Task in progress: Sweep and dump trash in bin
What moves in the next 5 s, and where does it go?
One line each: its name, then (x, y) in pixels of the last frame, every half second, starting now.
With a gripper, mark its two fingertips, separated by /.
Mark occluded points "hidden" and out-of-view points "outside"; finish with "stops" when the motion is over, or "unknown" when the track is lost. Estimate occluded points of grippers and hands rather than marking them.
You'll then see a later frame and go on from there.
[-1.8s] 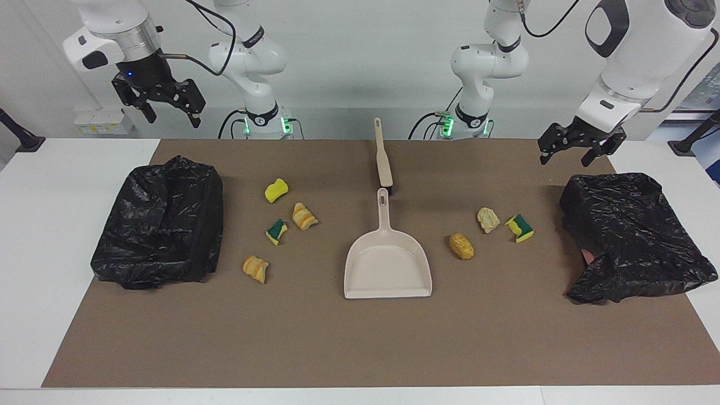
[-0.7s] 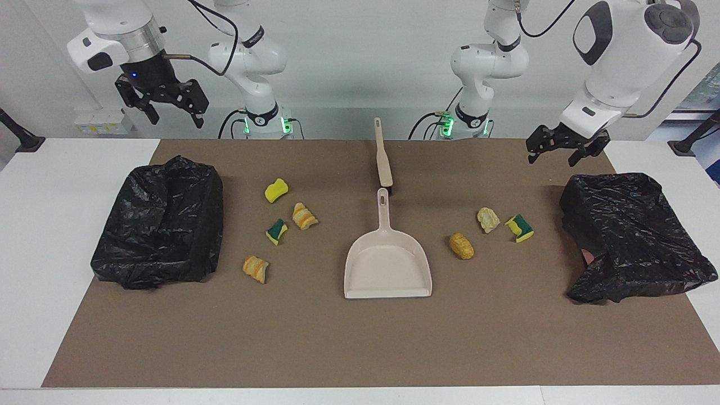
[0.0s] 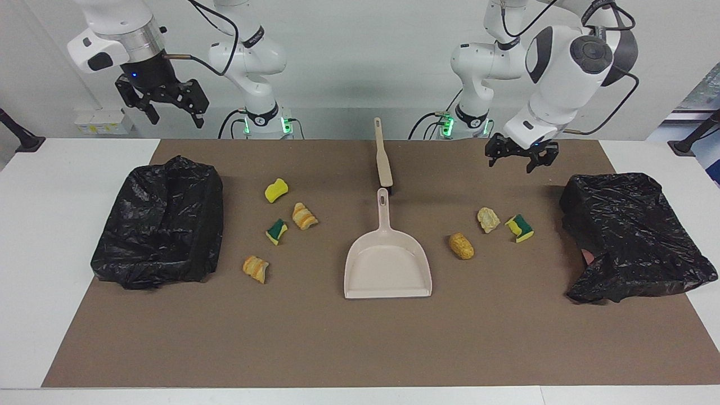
beige dustpan: (387, 256) (387, 256) (387, 256) (387, 256) (387, 256) (387, 256) (389, 260) (393, 260) (394, 249) (385, 247) (375, 246)
beige hand brush: (384, 158) (384, 158) (384, 158) (384, 158) hidden hidden (409, 172) (425, 176) (461, 188) (501, 198) (541, 208)
robot's left gripper: (470, 165)/(502, 172) (429, 158)/(459, 163) (392, 152)/(419, 155) (372, 142)/(397, 144) (369, 140)/(389, 141) (379, 145)/(386, 145) (386, 149)/(393, 149) (408, 151)/(415, 150) (444, 162)/(452, 161) (497, 181)/(504, 178) (526, 187)/(533, 185)
robot's right gripper: (159, 122)/(200, 126) (183, 140)/(225, 142) (252, 174)/(291, 177) (324, 195)/(360, 197) (362, 206)/(394, 207) (370, 212)/(393, 211) (377, 211)/(387, 211) (355, 218)/(365, 214) (339, 223)/(344, 215) (321, 234)/(321, 224) (324, 246)/(324, 236)

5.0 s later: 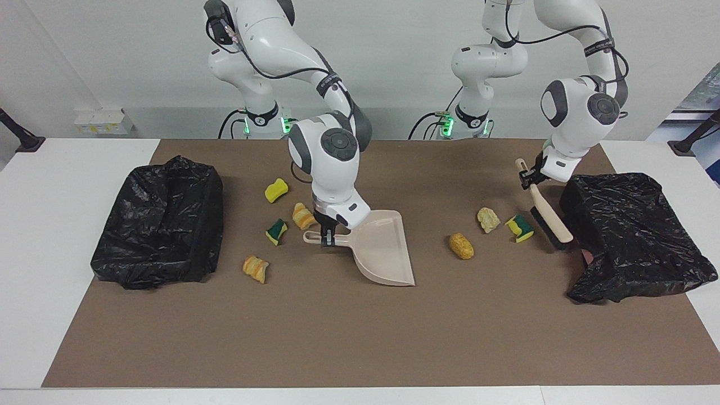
beige hand brush: (544, 209) (517, 211) (482, 214) (431, 221) (408, 216) (418, 202) (422, 183) (416, 185) (401, 206) (429, 222) (451, 235)
golden brown bread roll: (461, 245) (461, 245) (457, 250) (439, 265) (427, 271) stops
pale bread piece: (487, 219) (477, 219) (457, 218) (421, 216) (416, 216) (416, 216) (415, 216) (415, 216) (395, 230) (401, 232) (407, 233)
green and yellow sponge piece: (519, 228) (500, 229) (472, 232) (415, 240) (389, 242) (388, 243) (388, 242) (388, 242) (386, 243) (383, 246) (381, 249)
robot's left gripper: (525, 188)/(532, 186) (496, 193)/(502, 191) (448, 194)/(455, 192) (412, 201)/(419, 199) (379, 194)/(386, 193) (400, 187)/(406, 184) (399, 170)/(404, 165) (386, 181)/(391, 177) (382, 190)/(389, 188) (417, 193)/(425, 191) (435, 213)/(443, 211)

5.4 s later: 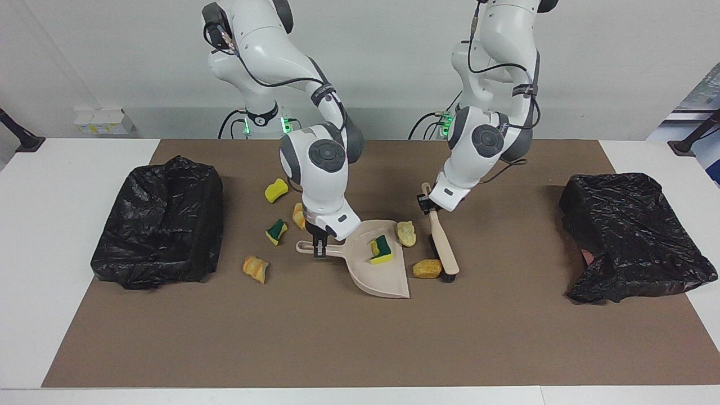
beige dustpan: (368, 258) (364, 259) (359, 263) (341, 265) (279, 242) (190, 209) (136, 193) (135, 196) (137, 189) (155, 182) (218, 206)
beige hand brush: (441, 237) (385, 225) (417, 233) (432, 227) (414, 200) (399, 182) (392, 172) stops
golden brown bread roll: (426, 269) (361, 271) (354, 277) (335, 278) (271, 256) (181, 221) (137, 205) (153, 211) (168, 214) (187, 216) hidden
pale bread piece: (406, 233) (372, 233) (371, 239) (357, 240) (302, 217) (216, 186) (167, 172) (173, 178) (183, 184) (197, 192) hidden
green and yellow sponge piece: (380, 250) (368, 253) (364, 260) (347, 262) (287, 239) (198, 205) (148, 190) (154, 196) (166, 198) (190, 200) hidden
robot's left gripper: (405, 209)/(413, 209) (371, 201)/(379, 201) (407, 213)/(414, 212) (414, 193)/(422, 192) (390, 162)/(398, 161) (379, 154)/(388, 153) (386, 170)/(412, 167) (420, 204)/(448, 199) (473, 217)/(505, 215) (529, 204)/(563, 205) (553, 171)/(590, 173)
robot's right gripper: (317, 257)/(318, 247) (314, 258)/(314, 249) (306, 265)/(307, 255) (260, 256)/(263, 246) (171, 217)/(175, 207) (89, 187)/(93, 178) (56, 182)/(59, 172) (73, 172)/(77, 162) (55, 146)/(61, 136) (102, 140)/(111, 133) (165, 156)/(177, 150)

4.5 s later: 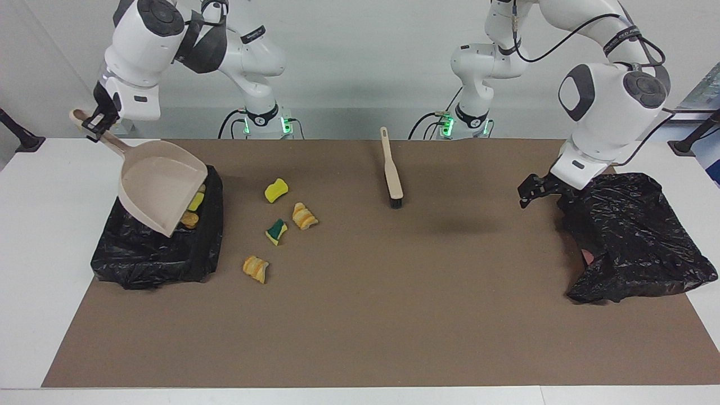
beige dustpan: (158, 182) (222, 208) (282, 248) (335, 280) (371, 287) (402, 290) (404, 287) stops
robot's left gripper: (531, 203)/(565, 204) (555, 169)/(592, 170) (558, 156)/(596, 158) (559, 156)/(596, 158) (551, 152)/(589, 155) (549, 150)/(586, 153) (542, 150)/(579, 153) (529, 157)/(567, 162) (483, 191)/(521, 196) (426, 219)/(461, 221) (393, 233)/(425, 233)
robot's right gripper: (107, 140)/(116, 133) (170, 157)/(182, 152) (244, 188)/(257, 185) (330, 221)/(343, 221) (383, 234)/(394, 235) (394, 235)/(404, 235) (391, 233)/(409, 233) (384, 201)/(417, 200) (378, 150)/(407, 148) (375, 147)/(401, 144) (379, 147)/(391, 146)

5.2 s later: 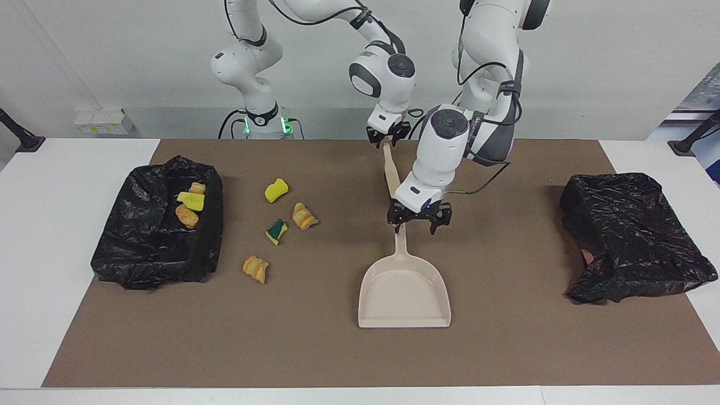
beige dustpan: (404, 285) (404, 285) (416, 285) (437, 280) (457, 273) (465, 264) (442, 248) (402, 235) (377, 222) stops
beige hand brush: (391, 171) (384, 164) (328, 158) (282, 158) (268, 166) (276, 183) (281, 203) (290, 207) (330, 198) (344, 198) (301, 224)
yellow sponge piece: (276, 190) (276, 190) (276, 190) (276, 190) (276, 190) (282, 199) (294, 217) (305, 218) (345, 207) (365, 206) (362, 219)
green and yellow sponge piece: (276, 232) (276, 232) (276, 232) (276, 232) (276, 232) (277, 232) (287, 234) (300, 236) (346, 226) (371, 226) (374, 235)
striped croissant piece: (304, 216) (304, 216) (304, 216) (304, 216) (304, 216) (305, 216) (312, 220) (324, 220) (362, 209) (383, 212) (384, 217)
robot's left gripper: (384, 232)/(415, 232) (386, 237)/(402, 237) (404, 238)/(415, 238) (442, 223)/(453, 226) (481, 217)/(492, 221) (500, 215)/(509, 223) (476, 214)/(482, 223) (438, 208)/(442, 216) (421, 199)/(424, 207) (420, 202)/(423, 210) (423, 205)/(426, 213)
robot's right gripper: (382, 145)/(389, 145) (367, 137)/(374, 137) (325, 129)/(332, 132) (293, 134)/(299, 139) (286, 140)/(292, 144) (292, 159)/(298, 162) (292, 176)/(299, 178) (296, 175)/(304, 176) (330, 164)/(337, 164) (345, 163)/(353, 162) (307, 188)/(315, 188)

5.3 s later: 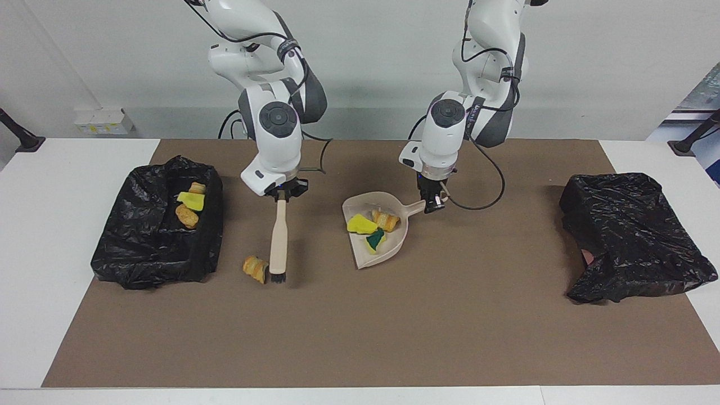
beige dustpan: (377, 227) (376, 230) (372, 228) (371, 226) (376, 227) (399, 236) (435, 247) (495, 234) (551, 214) (614, 205) (652, 210)
beige hand brush: (279, 237) (229, 257) (268, 254) (327, 229) (346, 207) (351, 188) (363, 167) (379, 160) (376, 163) stops
yellow sponge piece: (361, 225) (360, 227) (358, 227) (357, 216) (361, 210) (381, 216) (415, 226) (472, 210) (527, 191) (588, 185) (620, 192)
green and yellow sponge piece: (376, 240) (375, 242) (374, 242) (382, 235) (392, 234) (414, 243) (451, 256) (511, 245) (566, 227) (631, 216) (667, 219)
striped croissant piece: (385, 219) (384, 222) (380, 220) (379, 215) (382, 214) (404, 221) (441, 231) (500, 219) (555, 202) (618, 194) (651, 199)
striped croissant piece: (255, 269) (255, 269) (283, 268) (345, 241) (370, 230) (389, 238) (423, 249) (481, 235) (536, 216) (599, 208) (632, 213)
robot's left gripper: (423, 205)/(427, 213) (421, 205)/(425, 212) (417, 201)/(421, 209) (415, 198)/(419, 205) (416, 200)/(420, 207) (436, 214)/(440, 222) (481, 221)/(486, 230) (546, 212)/(552, 222) (603, 199)/(609, 209) (677, 184)/(684, 193) (719, 183)/outside
robot's right gripper: (279, 199)/(288, 199) (229, 218)/(238, 218) (258, 217)/(266, 217) (322, 194)/(330, 192) (326, 171)/(334, 169) (328, 163)/(336, 161) (351, 137)/(359, 136) (372, 132)/(379, 132) (369, 137)/(376, 137) (364, 141)/(381, 141) (354, 158)/(382, 160)

